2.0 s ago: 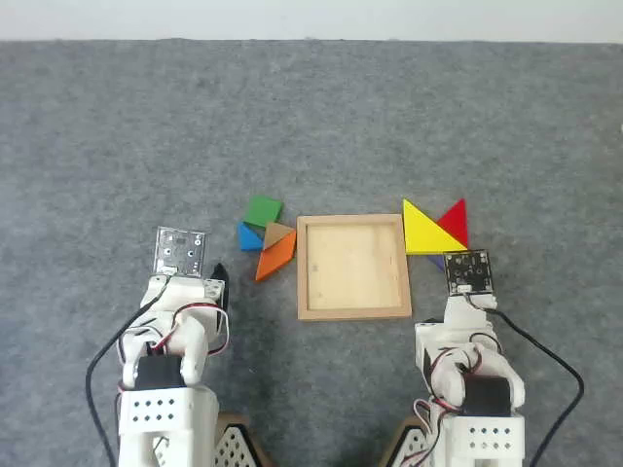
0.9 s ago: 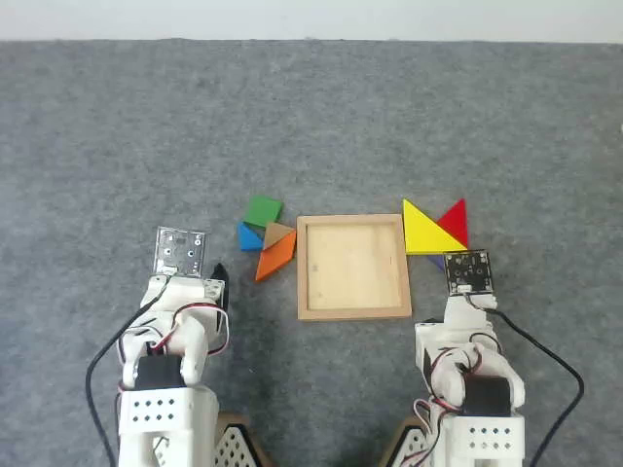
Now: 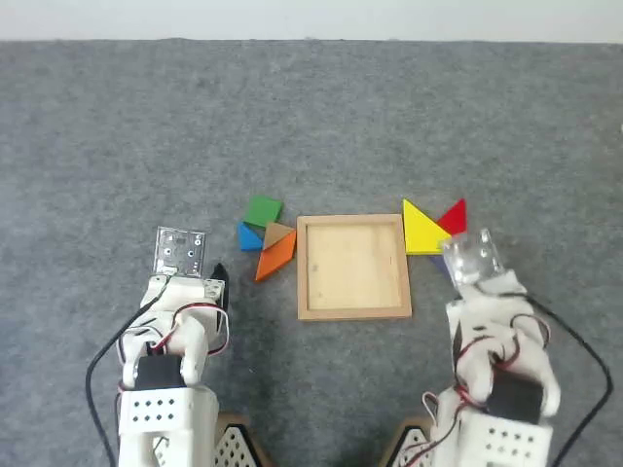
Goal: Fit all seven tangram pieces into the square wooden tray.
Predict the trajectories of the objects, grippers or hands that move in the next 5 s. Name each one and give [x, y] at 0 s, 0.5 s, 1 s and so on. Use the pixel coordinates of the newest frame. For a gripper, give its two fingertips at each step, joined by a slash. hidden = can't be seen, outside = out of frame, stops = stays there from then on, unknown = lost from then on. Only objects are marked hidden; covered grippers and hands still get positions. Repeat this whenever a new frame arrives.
large yellow triangle: [426, 234] [426, 234] hidden hidden hidden [452, 278] [449, 284] hidden hidden hidden [462, 291]
right gripper: [467, 296]/[475, 294] [430, 234]/[438, 232] [415, 236]/[422, 233] [438, 242]/[446, 240] [449, 244]/[457, 242] [452, 243]/[459, 241] [444, 245]/[452, 242] [431, 282]/[439, 278] [442, 281]/[449, 278] [451, 279]/[458, 276] [459, 277]/[467, 274]

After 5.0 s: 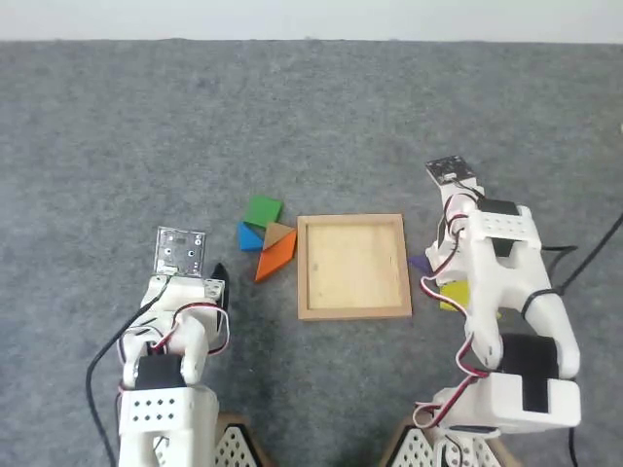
large yellow triangle: [462, 291] [471, 309] [501, 331] [515, 341] [515, 341] hidden [547, 317] [547, 316] [549, 315] [557, 314] hidden
right gripper: [459, 277]/[467, 274] [468, 298]/[475, 294] [523, 298]/[531, 298] [554, 297]/[561, 299] [520, 316]/[527, 317] [510, 340]/[518, 339] [538, 319]/[546, 320] [561, 300]/[570, 302] [547, 305]/[563, 310] [539, 309]/[569, 322] [535, 309]/[572, 327]

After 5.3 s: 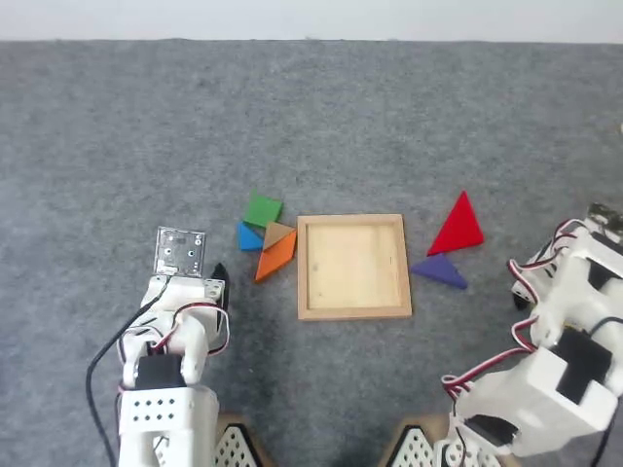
large yellow triangle: hidden hidden hidden [565, 304] [564, 301] [563, 299] [559, 296] [490, 266] [421, 236] [371, 268] [365, 277]
right gripper: [533, 309]/[572, 329] [536, 304]/[574, 325] [539, 298]/[575, 321] [541, 292]/[576, 317] [543, 292]/[574, 318] [541, 292]/[569, 317] [541, 288]/[567, 313] [474, 259]/[501, 266] [408, 230]/[435, 218] [358, 252]/[387, 240] [356, 274]/[387, 262]

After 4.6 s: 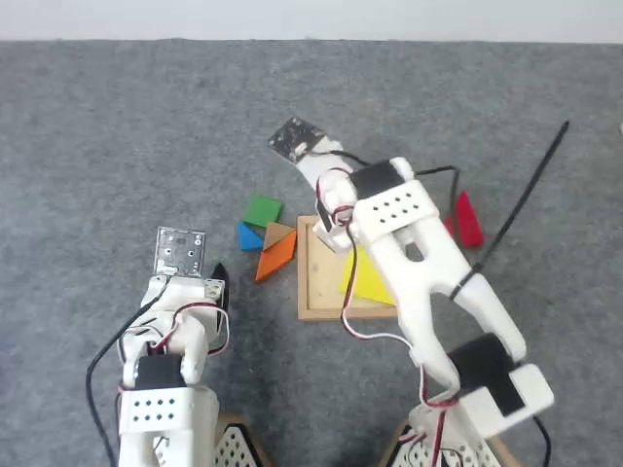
large yellow triangle: [366, 276] [365, 277] [361, 270] [358, 265] [358, 265] [328, 287] [329, 289] [345, 274] [351, 251] [351, 240] [351, 238]
right gripper: [352, 259]/[382, 247] [357, 278]/[389, 265] [355, 273]/[386, 260] [358, 261]/[379, 250] [356, 249]/[368, 245] [327, 278]/[336, 273] [354, 292]/[363, 287] [374, 277]/[382, 273] [384, 253]/[391, 249] [389, 230]/[397, 227] [443, 221]/[455, 220]

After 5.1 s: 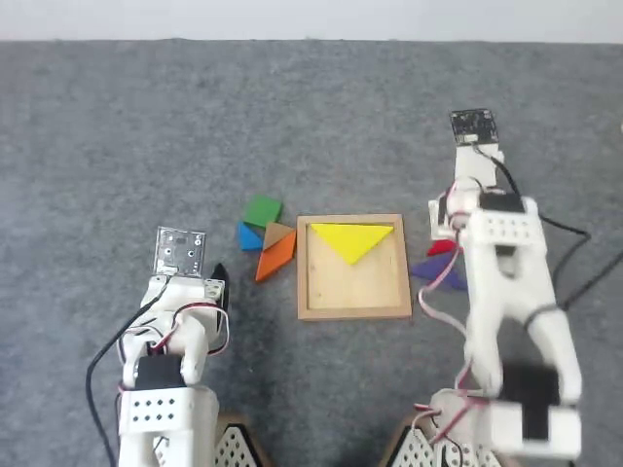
right gripper: [456, 220]/[469, 219] [449, 222]/[478, 224] [441, 229]/[483, 233] [441, 229]/[483, 233] [449, 227]/[484, 233] [448, 224]/[483, 227] [447, 222]/[482, 221] [447, 220]/[481, 216] [447, 220]/[479, 215] [449, 219]/[480, 216] [445, 214]/[476, 213]

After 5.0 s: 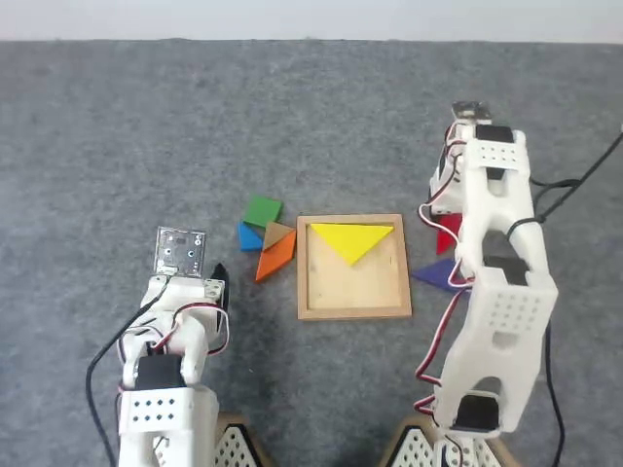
large red triangle: [459, 220] [418, 224] [387, 239] [358, 257] [330, 275] [329, 277] [331, 273] [329, 272] [322, 266] stops
right gripper: [445, 214]/[476, 213] [402, 217]/[433, 211] [371, 234]/[402, 225] [342, 253]/[373, 243] [314, 272]/[344, 260] [313, 274]/[342, 262] [316, 267]/[345, 258] [316, 267]/[345, 257] [307, 259]/[339, 250] [340, 238]/[371, 231] [414, 236]/[446, 233]

